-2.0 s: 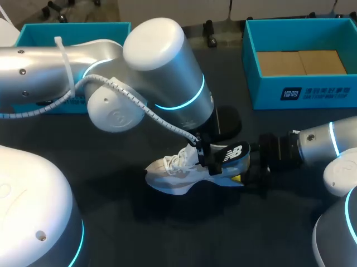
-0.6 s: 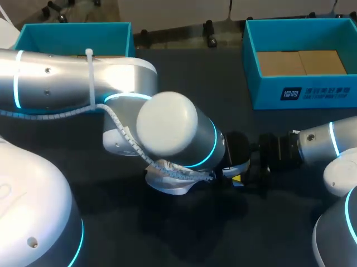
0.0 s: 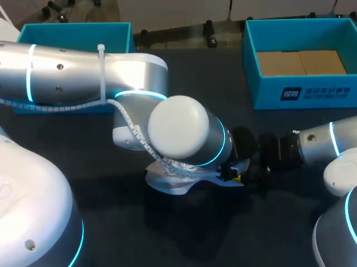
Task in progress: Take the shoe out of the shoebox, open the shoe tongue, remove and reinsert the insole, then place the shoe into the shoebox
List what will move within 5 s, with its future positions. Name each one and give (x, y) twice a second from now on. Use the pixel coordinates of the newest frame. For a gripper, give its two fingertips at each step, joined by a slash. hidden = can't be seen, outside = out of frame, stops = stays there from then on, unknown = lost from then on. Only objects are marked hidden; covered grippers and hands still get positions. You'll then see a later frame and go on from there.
blue and black insole: hidden hidden hidden hidden (208, 164) (208, 164) (210, 164) (211, 165) (211, 164) (212, 162) (220, 158)
robot's left gripper: (227, 143)/(234, 170) (228, 144)/(234, 165) (227, 150)/(229, 161) (226, 157)/(227, 159) (228, 156)/(229, 157) (227, 157)/(228, 161) (228, 144)/(232, 168) (224, 149)/(227, 169) (229, 152)/(231, 165) (232, 159)/(232, 161) (241, 148)/(241, 150)

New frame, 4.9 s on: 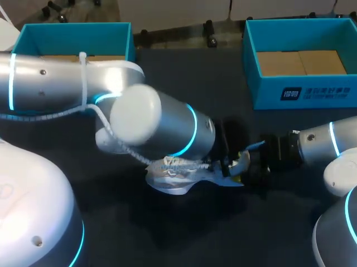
blue and black insole: (218, 159) (230, 149) (244, 135) (258, 123) (273, 109) (288, 100) (290, 94) (282, 91) (285, 84) (277, 85) (262, 91)
robot's left gripper: (238, 152)/(239, 153) (250, 138)/(250, 139) (261, 120)/(262, 121) (276, 102)/(277, 103) (288, 83)/(289, 84) (304, 68)/(305, 69) (304, 63)/(304, 63) (292, 61)/(292, 61) (293, 52)/(293, 52) (286, 47)/(287, 47) (266, 55)/(266, 54)

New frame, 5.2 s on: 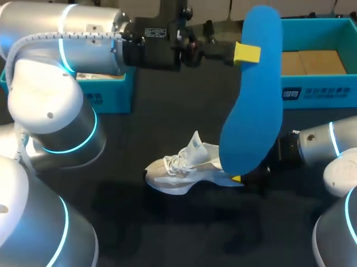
blue and black insole: (254, 95) (248, 95) (242, 95) (238, 95) stops
robot's left gripper: (258, 55)/(259, 55) (249, 57)/(249, 57) (240, 56)/(240, 56) stops
robot's right gripper: (231, 178)/(232, 157) (231, 178)/(232, 157) (231, 178)/(232, 158) (231, 181)/(232, 156) (236, 180)/(238, 155) (243, 175)/(245, 149) (247, 172)/(249, 146) (247, 167)/(250, 140) (245, 167)/(247, 141) (244, 170)/(245, 143) (243, 170)/(243, 143)

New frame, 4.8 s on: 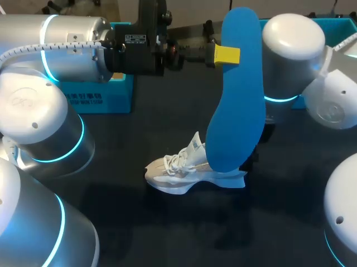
white and beige sneaker: (198, 168) (198, 168) (198, 168) (198, 168) (198, 168) (198, 168) (198, 167) (195, 160) (192, 156) stops
robot's right gripper: (242, 170)/(243, 143) (242, 166)/(239, 139) (239, 168)/(237, 141) (236, 163)/(232, 137) (224, 160)/(218, 136) (216, 164)/(212, 141) (211, 161)/(209, 153) (209, 152)/(209, 151) (205, 142)/(205, 142) (207, 147)/(207, 146) (208, 150)/(209, 150)

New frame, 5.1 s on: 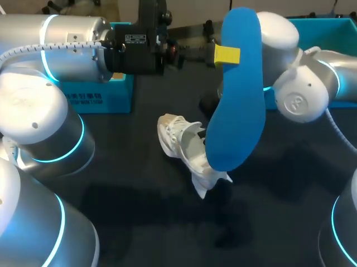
white and beige sneaker: (192, 153) (194, 154) (198, 159) (200, 157) stops
robot's right gripper: (208, 152)/(209, 152) (207, 159)/(209, 158) (210, 166)/(211, 166) (214, 161)/(215, 161) (200, 161)/(216, 164) (200, 161)/(226, 166) (204, 145)/(228, 155) (223, 131)/(240, 145) (229, 120)/(246, 134) (238, 99)/(250, 117) (246, 83)/(252, 105)

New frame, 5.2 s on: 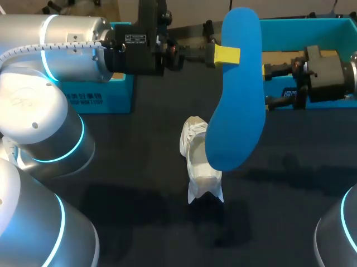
blue and black insole: (238, 95) (237, 92) (235, 90) (224, 88) (213, 86) (204, 85) (197, 85) (195, 90) (197, 99) (206, 103) (212, 97)
robot's left gripper: (240, 56)/(240, 56) (240, 56)/(240, 56) (234, 59)/(234, 59) (210, 77)/(210, 78) (203, 81)/(202, 83) (205, 81)/(204, 84) (194, 79)/(194, 81) (183, 101)/(183, 103) (189, 114)/(189, 115) (201, 116)/(201, 117) (209, 108)/(209, 109)
robot's right gripper: (247, 79)/(252, 102) (246, 76)/(251, 98) (246, 76)/(251, 98) (246, 76)/(251, 98) (246, 76)/(251, 98) (246, 76)/(251, 98) (247, 68)/(250, 94) (243, 64)/(244, 93) (235, 62)/(237, 92) (222, 63)/(224, 85) (216, 69)/(218, 84)

